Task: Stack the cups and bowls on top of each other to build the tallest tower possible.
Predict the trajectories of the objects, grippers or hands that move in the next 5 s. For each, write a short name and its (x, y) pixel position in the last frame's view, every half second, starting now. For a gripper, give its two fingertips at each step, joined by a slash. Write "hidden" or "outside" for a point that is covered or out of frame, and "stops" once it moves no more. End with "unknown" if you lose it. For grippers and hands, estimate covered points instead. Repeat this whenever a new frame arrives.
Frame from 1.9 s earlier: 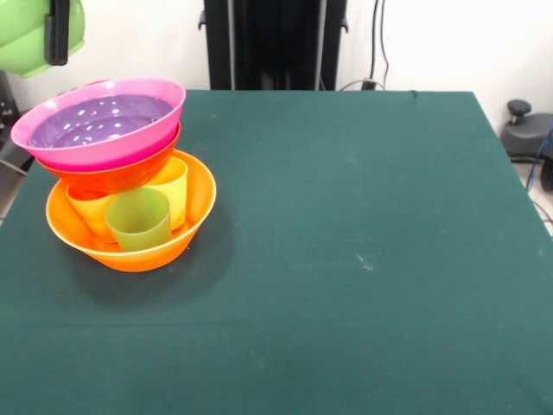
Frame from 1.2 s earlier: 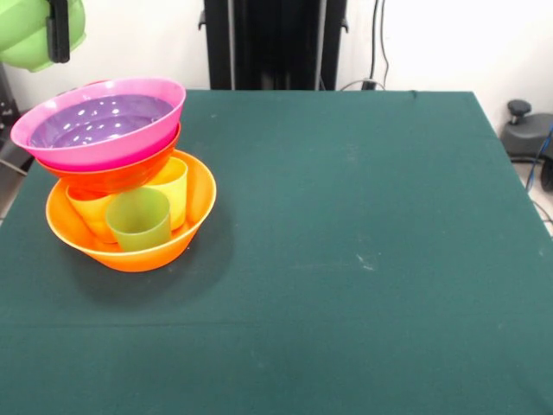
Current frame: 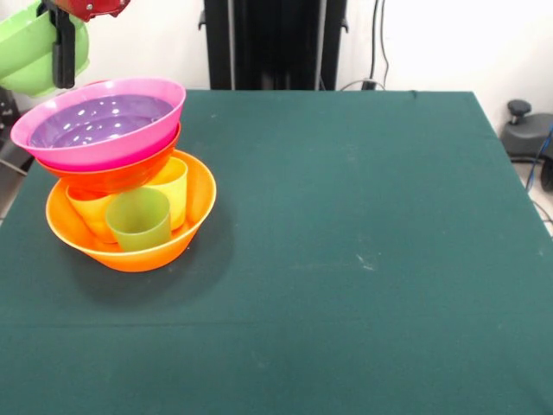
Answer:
light green bowl: (35, 49) (40, 63) (79, 81) (105, 82) (111, 81) (118, 88) (122, 93) (112, 84) (101, 63) (110, 63) (115, 79)
gripper: (54, 85)/(54, 85) (59, 99)/(59, 99) (106, 116)/(106, 116) (137, 113)/(137, 113) (139, 112)/(139, 112) (147, 117)/(147, 117) (154, 127)/(154, 127) (140, 113)/(140, 113) (125, 92)/(125, 92) (137, 89)/(137, 89) (143, 107)/(143, 107)

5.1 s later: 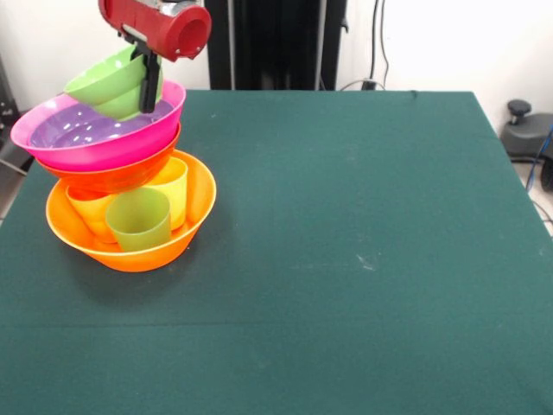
light green bowl: (116, 83) (106, 79) (93, 73) (94, 126) (102, 126) stops
gripper: (141, 110)/(141, 110) (133, 108)/(133, 108) (118, 100)/(118, 100) (119, 107)/(96, 89) (116, 85)/(93, 67) (118, 52)/(96, 34) (115, 25)/(92, 9) outside (240, 11)/(206, 3) (303, 84)/(265, 75) (373, 153)/(335, 143)

